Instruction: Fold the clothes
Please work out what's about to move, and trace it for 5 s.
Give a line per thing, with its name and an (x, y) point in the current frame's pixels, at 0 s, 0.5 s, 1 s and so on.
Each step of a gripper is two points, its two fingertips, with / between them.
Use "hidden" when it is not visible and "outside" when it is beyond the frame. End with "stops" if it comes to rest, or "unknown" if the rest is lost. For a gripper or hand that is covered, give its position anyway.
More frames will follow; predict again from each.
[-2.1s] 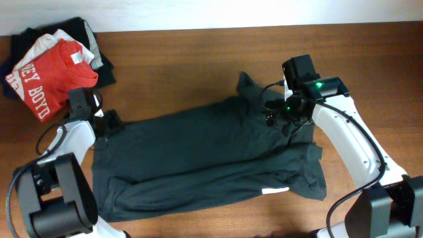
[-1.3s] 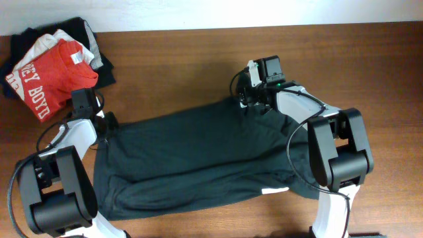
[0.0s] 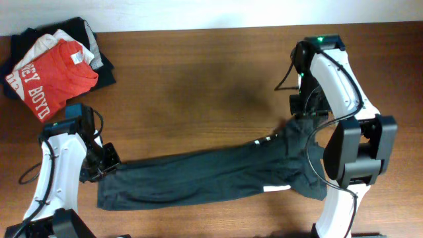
dark green T-shirt with white lettering: (223, 173) (223, 173) (223, 173) (223, 172) (222, 173) (221, 175) (220, 176) (221, 176) (214, 177) (183, 177) (182, 176)
robot's left gripper: (107, 177)/(114, 174) (115, 171)/(131, 164) (120, 168)/(135, 162) (119, 169)/(127, 166) (110, 184)/(122, 178) (116, 156)/(132, 149) (117, 160)/(143, 151) (138, 152)/(160, 147) (135, 189)/(150, 184) (75, 177)/(93, 164) (140, 182)/(140, 182)
robot's right gripper: (303, 130)/(314, 129) (286, 119)/(308, 119) (294, 122)/(296, 122) (315, 128)/(315, 128) (311, 165)/(337, 168) (271, 153)/(297, 155) (273, 174)/(273, 173) (258, 186)/(289, 183) (256, 182)/(286, 178) (248, 167)/(277, 165) (261, 169)/(261, 169)

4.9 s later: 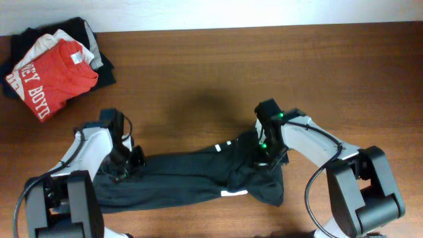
dark green T-shirt with white lettering: (181, 177) (184, 173) (183, 174) (192, 171) (228, 163) (231, 162) (237, 160) (243, 157) (249, 155) stops
robot's left gripper: (141, 176)/(141, 176) (115, 187)/(115, 187) (76, 172)/(104, 147) (78, 177)/(107, 152) (95, 183)/(120, 162) (120, 185)/(128, 179) (115, 164)/(116, 164) (184, 151)/(185, 151) (205, 146)/(206, 146) (193, 147)/(226, 146) (136, 166)/(149, 163)
robot's right gripper: (259, 168)/(259, 168) (297, 165)/(298, 165) (265, 152)/(265, 152) (274, 159)/(274, 159) (331, 115)/(355, 133) (324, 117)/(350, 132) (299, 123)/(328, 131) (299, 123)/(328, 130) (300, 123)/(330, 130) (298, 126)/(327, 133) (233, 154)/(233, 154)

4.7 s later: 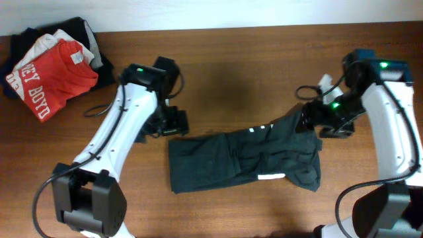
dark green T-shirt with white lettering: (250, 155) (249, 155) (250, 155) (255, 155) (214, 151) (199, 150) (197, 149) (199, 150) (208, 151) (213, 152) (214, 152)
robot's left gripper: (146, 142)/(180, 135) (136, 171)/(148, 168) (147, 168)/(159, 166) (183, 170)/(201, 164) (158, 165)/(158, 165) (174, 141)/(174, 141) (136, 137)/(136, 137) (174, 142)/(178, 142) (216, 163)/(226, 166) (207, 144)/(236, 146) (213, 146)/(214, 146)
robot's right gripper: (297, 133)/(313, 137) (220, 169)/(220, 169) (237, 153)/(262, 146) (310, 114)/(343, 125) stops

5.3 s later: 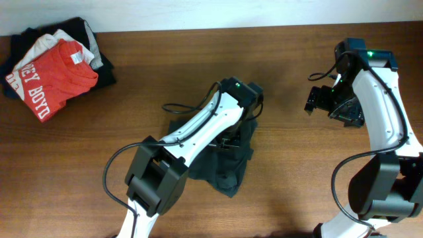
dark green T-shirt with white lettering: (215, 152) (228, 157) (228, 157) (228, 157) (227, 158) (228, 157) (228, 157) (229, 157) (161, 120) (112, 107) (64, 94)
robot's left gripper: (214, 151)/(215, 151) (239, 160)/(261, 166) (253, 147)/(253, 147) (254, 152)/(254, 152) (246, 182)/(249, 183) (191, 129)/(225, 132) (172, 147)/(196, 143) (201, 159)/(204, 159) (132, 137)/(133, 137) (29, 111)/(30, 110) (4, 101)/(4, 100)

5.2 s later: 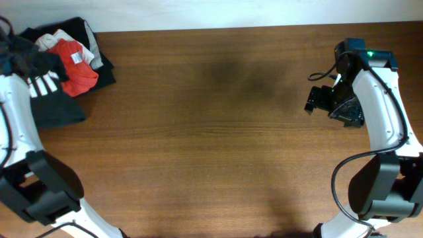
dark green T-shirt with white lettering: (45, 89) (46, 80) (47, 72) (44, 72) (44, 72) (44, 73) (44, 73) (44, 73) (40, 76) stops
robot's left gripper: (22, 57)/(22, 55) (44, 44)/(60, 33) (17, 17)/(17, 17) (24, 75)/(24, 75) (23, 26)/(23, 26) (31, 38)/(47, 32) (54, 74)/(54, 74) (27, 40)/(27, 40) (7, 56)/(24, 46) (8, 69)/(44, 43) (91, 184)/(138, 188)

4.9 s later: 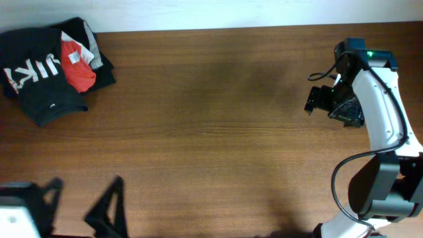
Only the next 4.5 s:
robot's left gripper: (58, 174)/(114, 172) (138, 211)/(169, 212) (132, 154)/(168, 171) (119, 142)/(157, 151) (118, 149)/(153, 153) stops
robot's right gripper: (311, 114)/(344, 125) (311, 114)/(344, 125) (311, 114)/(344, 125) (311, 114)/(344, 125) (311, 114)/(344, 125) (317, 106)/(352, 119) (356, 161)/(401, 172) (295, 151)/(327, 144) (292, 145)/(323, 143) (293, 145)/(323, 143)

